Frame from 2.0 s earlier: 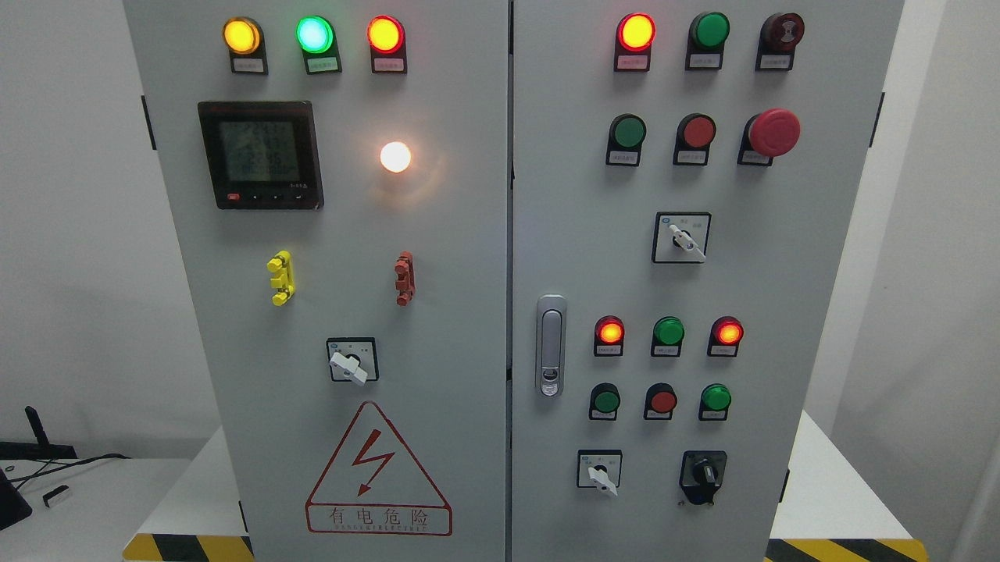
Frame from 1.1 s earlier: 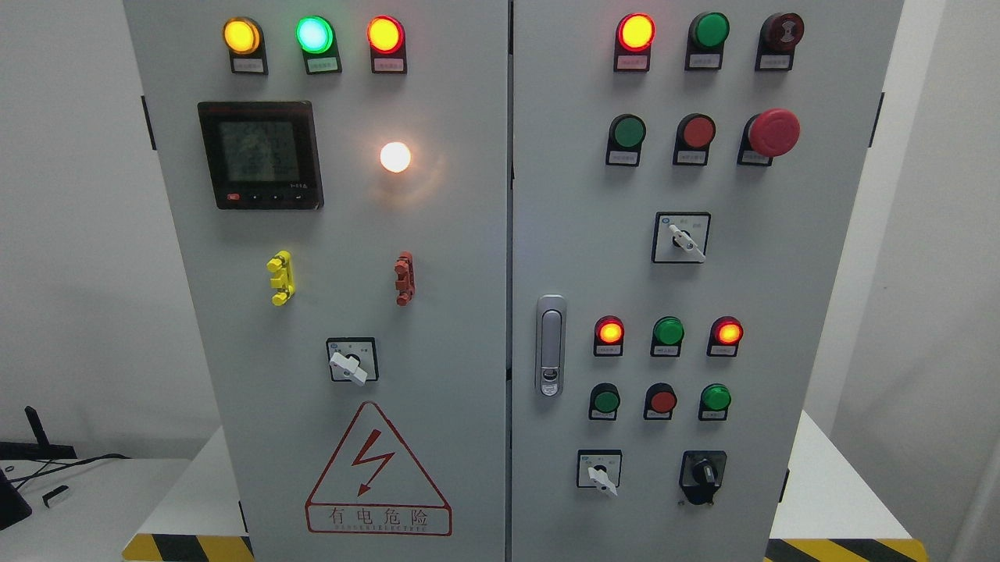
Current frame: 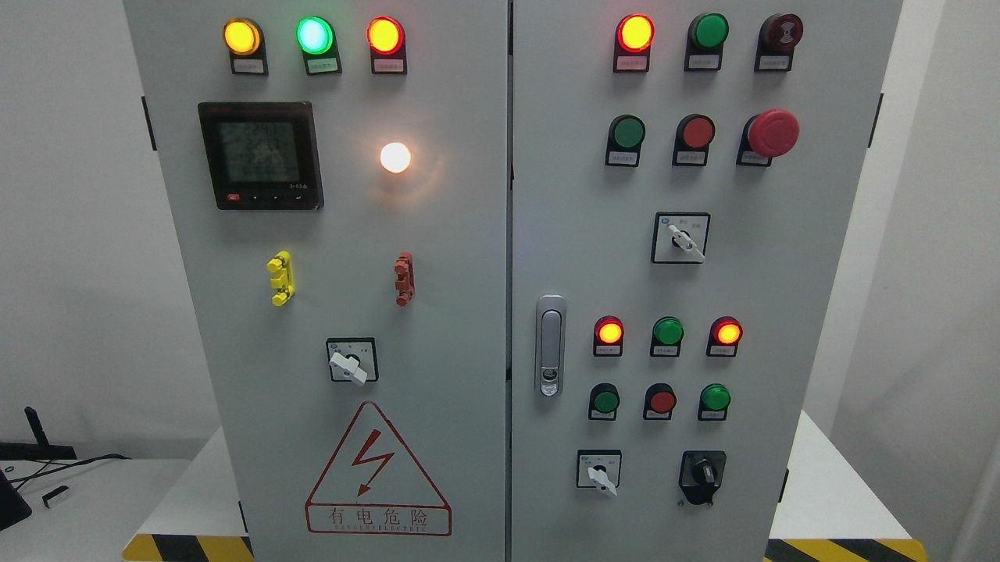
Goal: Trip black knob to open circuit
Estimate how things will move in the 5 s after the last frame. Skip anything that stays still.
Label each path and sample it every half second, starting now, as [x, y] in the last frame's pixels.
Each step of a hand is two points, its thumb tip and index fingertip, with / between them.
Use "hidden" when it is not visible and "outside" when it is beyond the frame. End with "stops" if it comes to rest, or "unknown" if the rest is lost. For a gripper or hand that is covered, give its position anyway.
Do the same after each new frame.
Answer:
five-fingered robot hand: outside outside outside outside outside outside outside outside [719, 553]/[748, 540] [706, 535]/[734, 522] [707, 521]/[735, 511]

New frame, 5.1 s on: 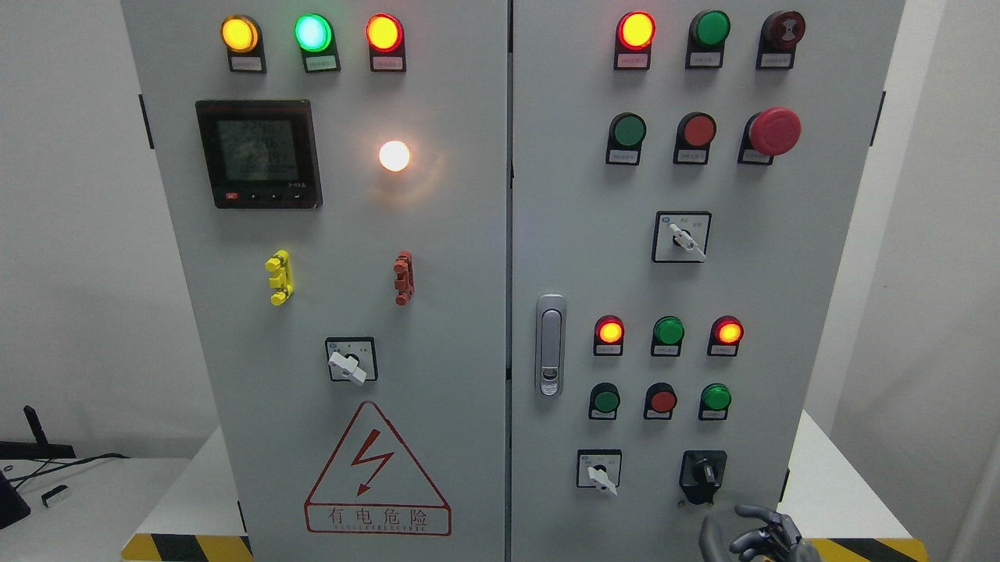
five-fingered robot hand: [708, 518]/[736, 509] [709, 517]/[737, 507] [706, 506]/[734, 498] [701, 502]/[730, 492] [696, 499]/[726, 488] [691, 498]/[720, 487] [686, 496]/[714, 487] stops

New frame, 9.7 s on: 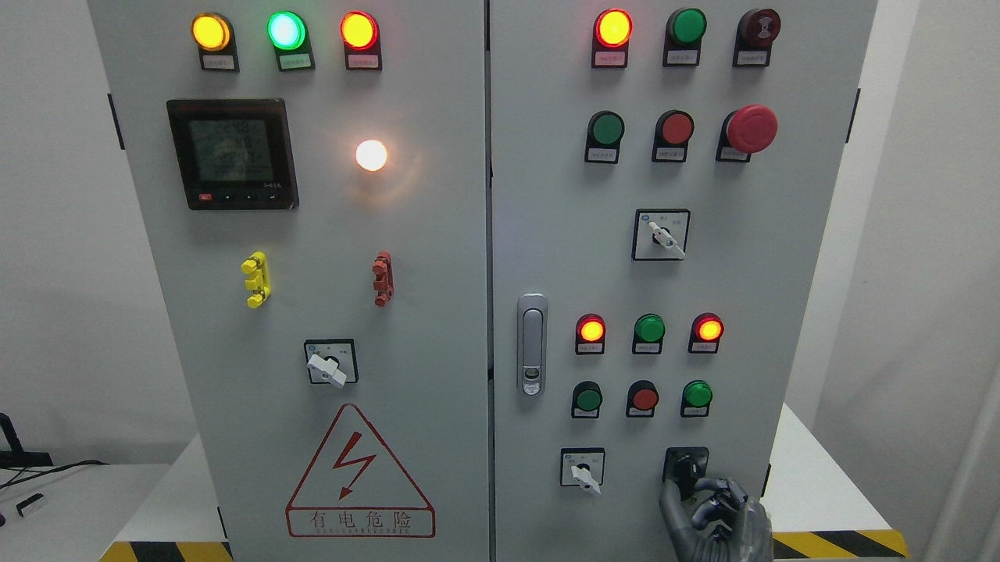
black rotary knob: [686, 473] [684, 471] [684, 471] [684, 471] [683, 471] [681, 471] [676, 469] [671, 468] stops
five-fingered robot hand: [667, 482]/[695, 484] [666, 482]/[694, 484] [663, 482]/[695, 484] [662, 481]/[695, 484] [662, 479]/[694, 483] [661, 477]/[692, 482] [656, 476]/[687, 482] [651, 476]/[682, 482] stops

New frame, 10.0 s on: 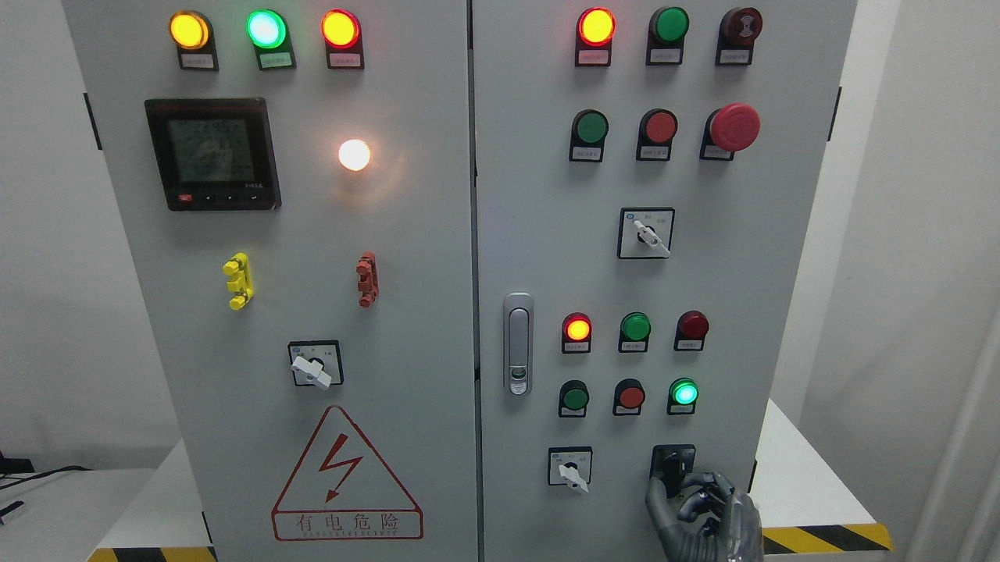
five-fingered robot hand: [655, 481]/[684, 479] [657, 481]/[686, 479] [657, 482]/[687, 479] [657, 484]/[689, 481] [659, 484]/[690, 481] [661, 484]/[692, 481] [663, 484]/[693, 480] [664, 484]/[694, 478] [664, 486]/[694, 478] [666, 490]/[695, 479] [683, 498]/[711, 487]

